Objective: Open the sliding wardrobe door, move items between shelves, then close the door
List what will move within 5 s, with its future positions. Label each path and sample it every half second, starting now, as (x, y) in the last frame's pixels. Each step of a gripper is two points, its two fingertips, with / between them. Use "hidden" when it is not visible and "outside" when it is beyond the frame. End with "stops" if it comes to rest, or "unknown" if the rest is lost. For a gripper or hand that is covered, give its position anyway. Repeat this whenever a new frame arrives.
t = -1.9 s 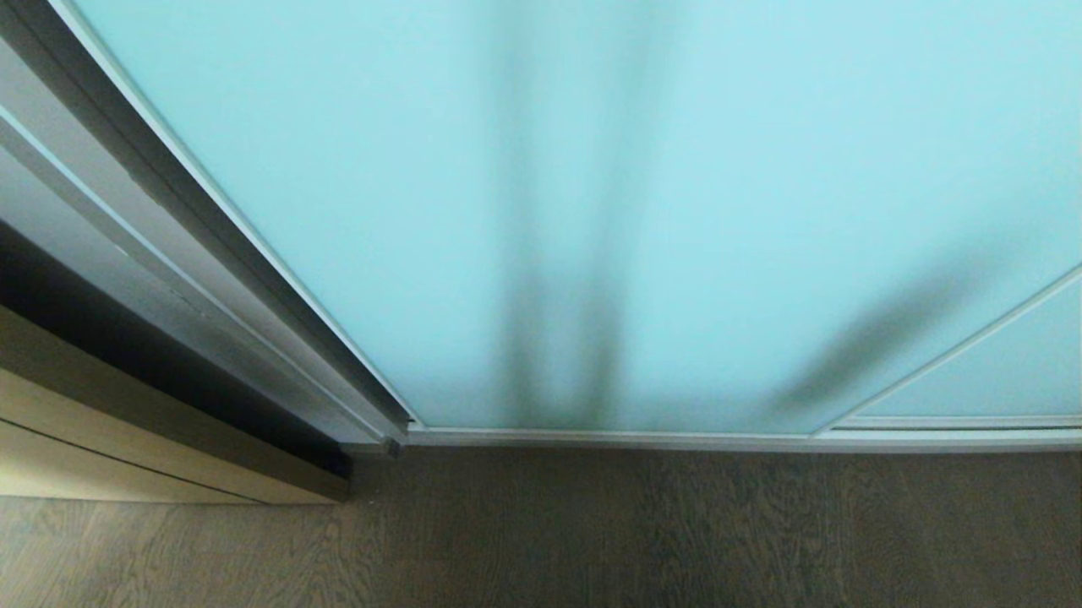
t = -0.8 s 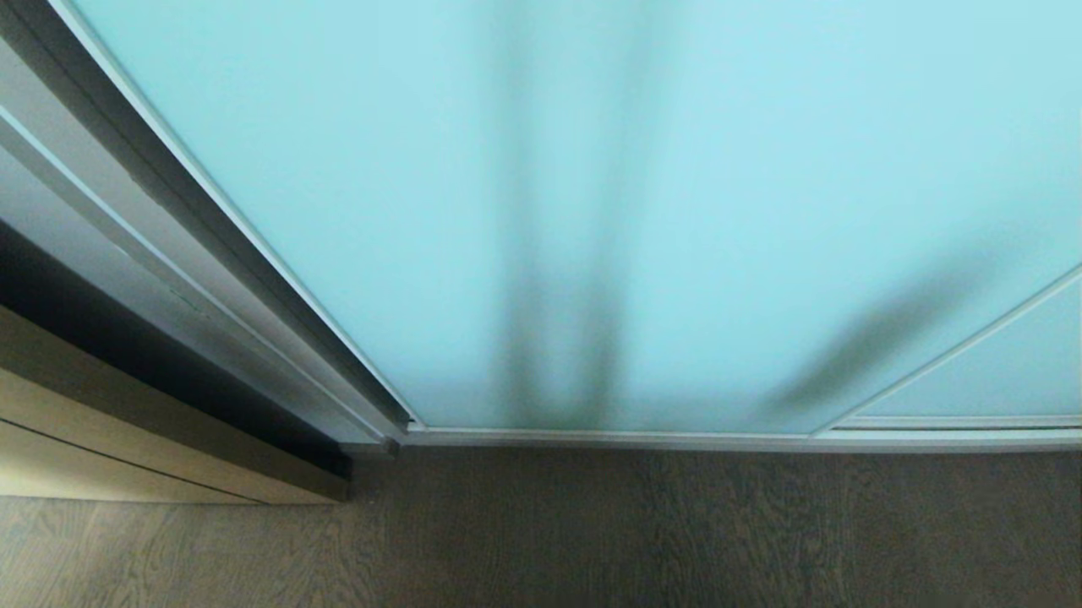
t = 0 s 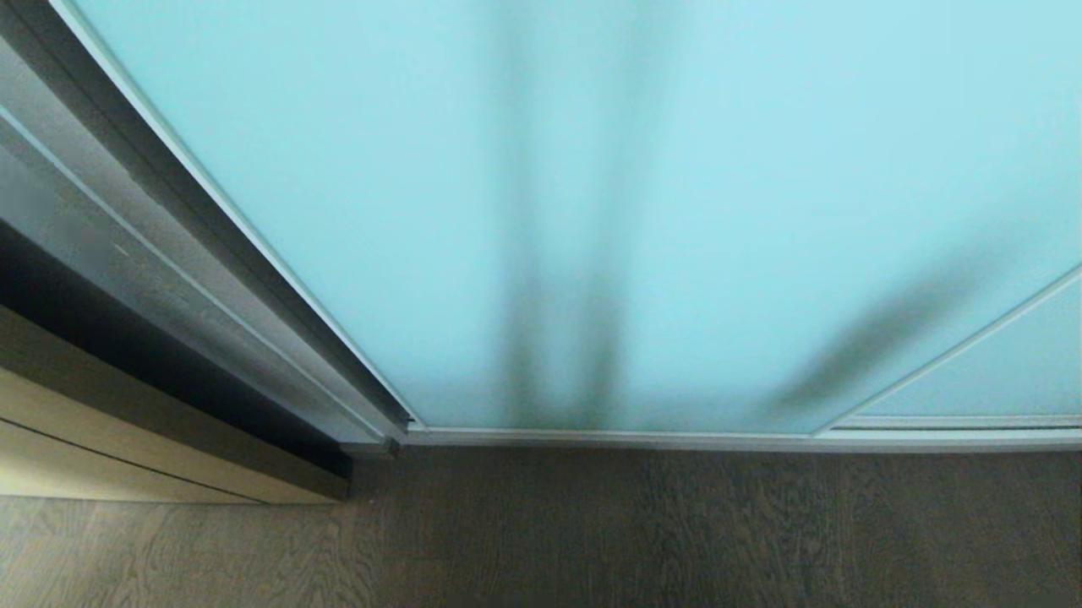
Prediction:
robot's left gripper: outside outside outside outside (5, 223)/(8, 223) (33, 181)/(36, 182) (75, 178)/(77, 178) (118, 166)/(120, 166) (149, 163)/(151, 163) (199, 164)/(201, 165) (279, 173)/(281, 174)

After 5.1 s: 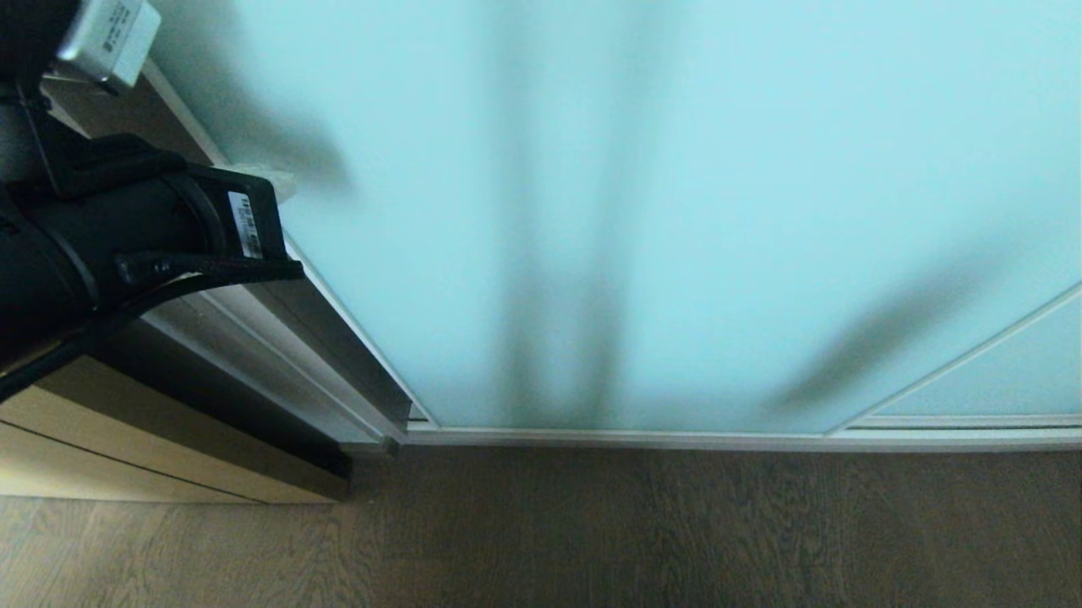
light blue frosted sliding door: (637, 196) (639, 196) (639, 196) (639, 196) (642, 196) (655, 198) (689, 202) (790, 212) (876, 245) (926, 296) (977, 346)
robot's left gripper: (284, 171)/(285, 171) (159, 99)/(161, 99) (98, 126)/(101, 126) (164, 143)/(166, 143) (208, 132)/(210, 133) (232, 136)/(234, 136) (308, 136)/(310, 136) (481, 157)/(482, 157) (582, 128)/(584, 129) (413, 147)/(415, 147) (140, 235)/(143, 236)

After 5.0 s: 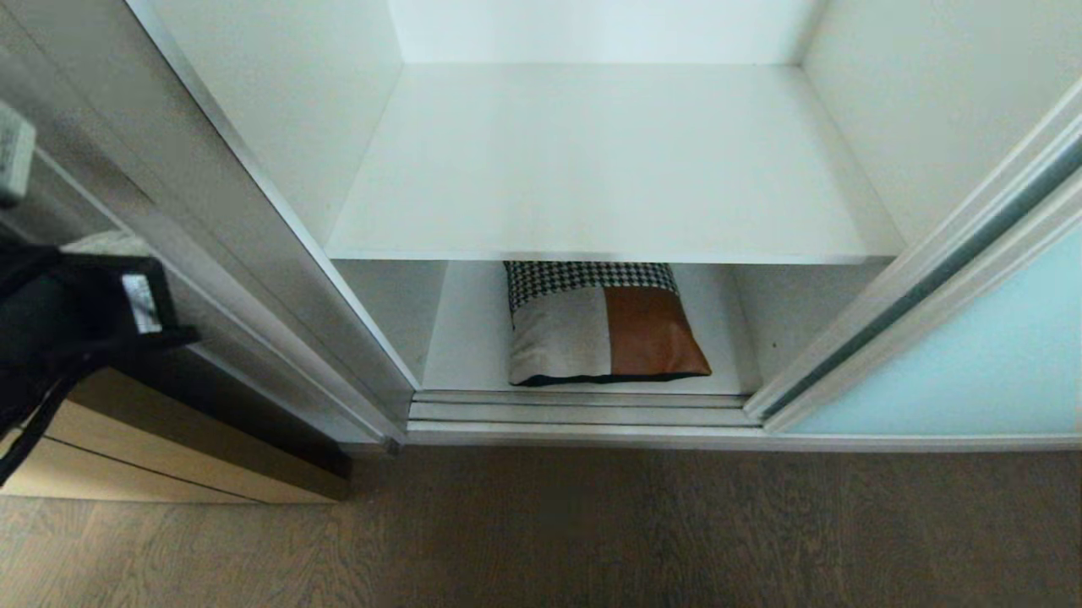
light blue frosted sliding door: (977, 346) (998, 378) (1012, 393) (1022, 401) (1029, 406) stops
robot's left gripper: (140, 235)/(143, 236) outside outside outside outside outside outside outside stops

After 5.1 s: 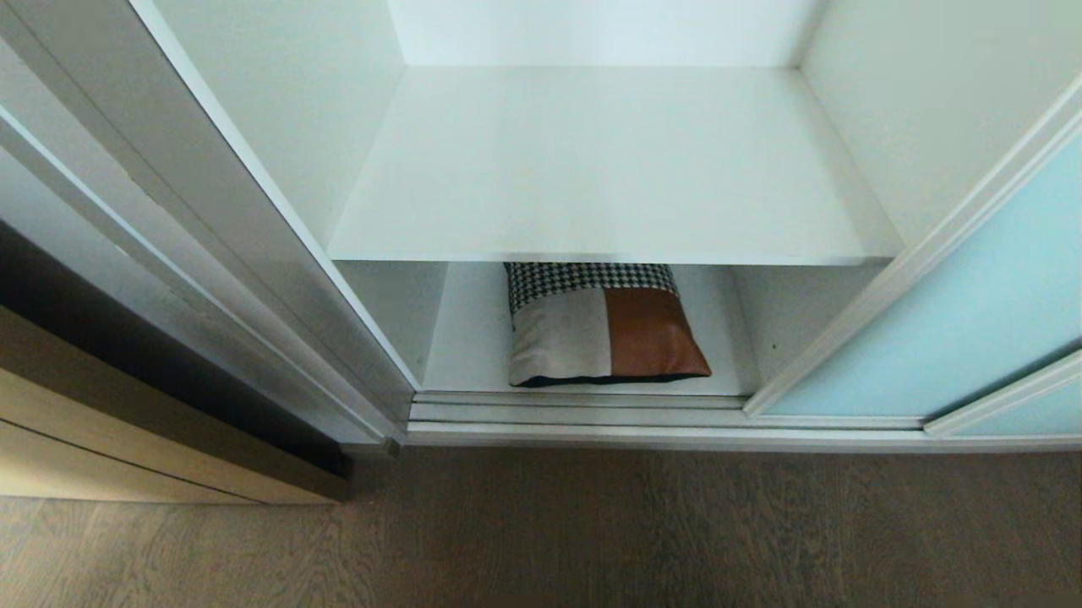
robot's right gripper: outside outside outside outside outside outside outside outside (903, 537)/(905, 537) (795, 502)/(795, 502) (744, 481)/(745, 481)

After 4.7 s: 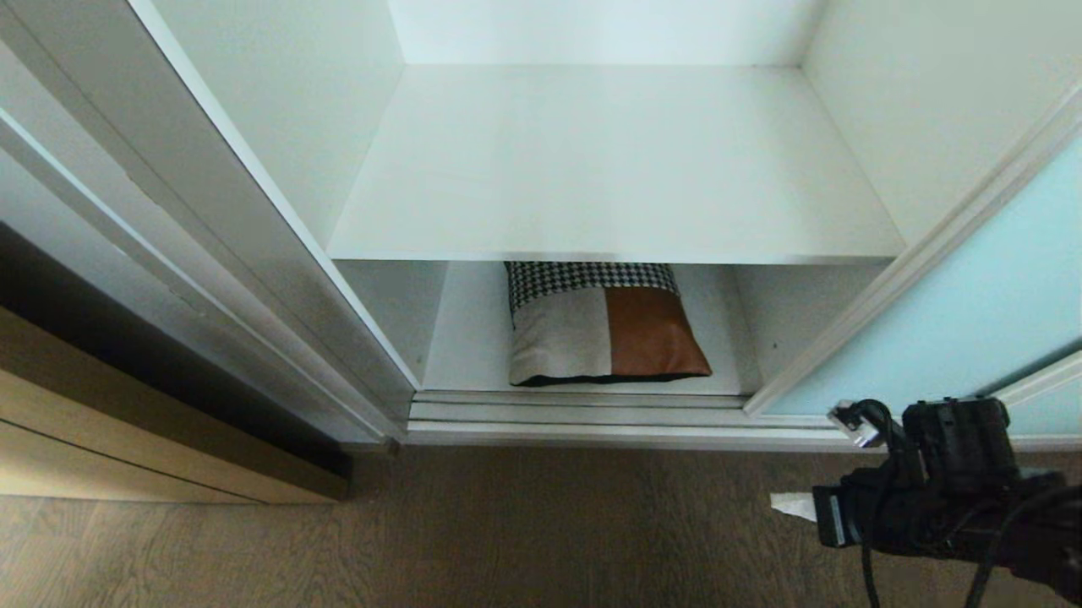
robot's right gripper: (774, 497)/(775, 497) (741, 483)/(742, 482) (749, 496)/(750, 496) (753, 521)/(754, 521) (760, 490)/(763, 490) (725, 445)/(758, 453) (701, 427)/(739, 442) (692, 410)/(731, 425) (684, 386)/(726, 403) (678, 369)/(719, 386) (670, 365)/(709, 382)

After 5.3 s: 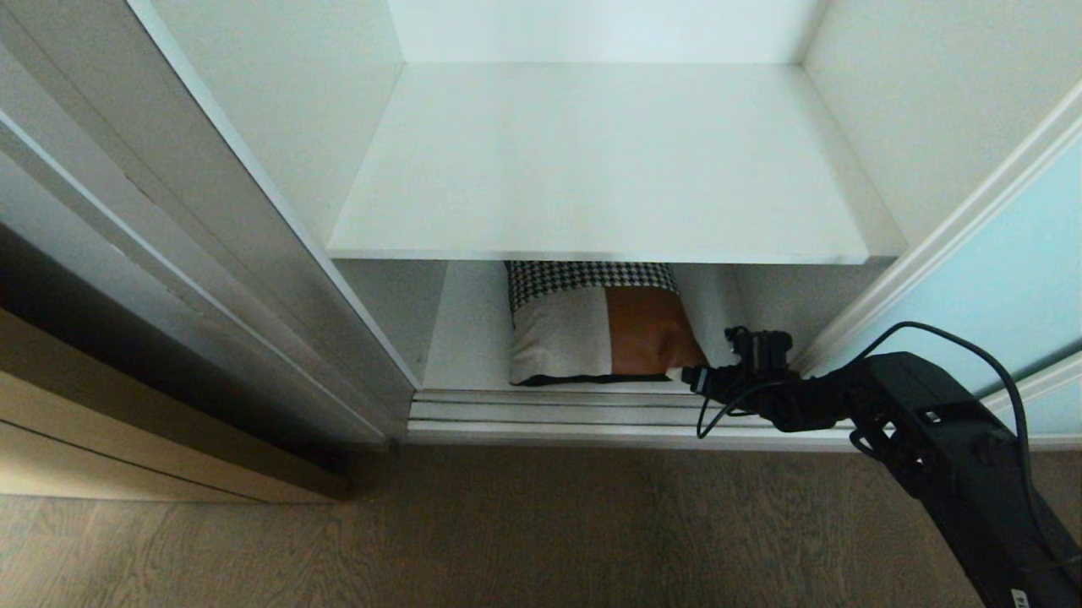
light blue frosted sliding door: (1031, 407) (1031, 407) (1031, 407) (1031, 407) (1031, 407) (1031, 407) (1031, 407) (1031, 407) (1033, 412) (1038, 435) (1043, 456)
brown, grey and houndstooth cushion: (600, 317) (600, 317) (600, 317) (600, 317) (600, 317) (600, 317) (600, 317) (600, 317) (600, 321) (601, 336) (602, 350)
robot's right gripper: (666, 369)/(705, 385) (665, 365)/(705, 377) (672, 369)/(713, 381) (674, 358)/(717, 367) (675, 357)/(718, 368) (677, 353)/(720, 367) (676, 353)/(719, 367) (676, 354)/(719, 368) (672, 360)/(714, 374) (671, 362)/(713, 375) (670, 370)/(713, 384)

